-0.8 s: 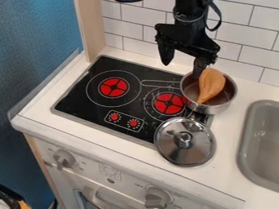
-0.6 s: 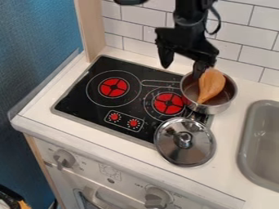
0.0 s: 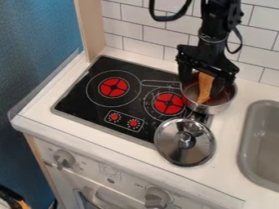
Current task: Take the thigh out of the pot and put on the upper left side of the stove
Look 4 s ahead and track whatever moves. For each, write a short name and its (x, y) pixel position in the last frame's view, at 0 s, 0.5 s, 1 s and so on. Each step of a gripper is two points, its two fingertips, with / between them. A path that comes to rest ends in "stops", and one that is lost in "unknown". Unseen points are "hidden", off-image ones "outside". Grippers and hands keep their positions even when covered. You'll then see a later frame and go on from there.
toy chicken thigh: (211, 85) (211, 85) (209, 86) (208, 89) (205, 89) (198, 80) (158, 62) (127, 60) (109, 68)
black robot gripper: (184, 84)/(213, 97) (186, 87)/(216, 101) (186, 92)/(214, 104) (191, 97)/(211, 105) (191, 97)/(207, 103) (188, 87)/(202, 92) (150, 69)/(163, 73) (119, 68)/(133, 69) (100, 77)/(115, 78)

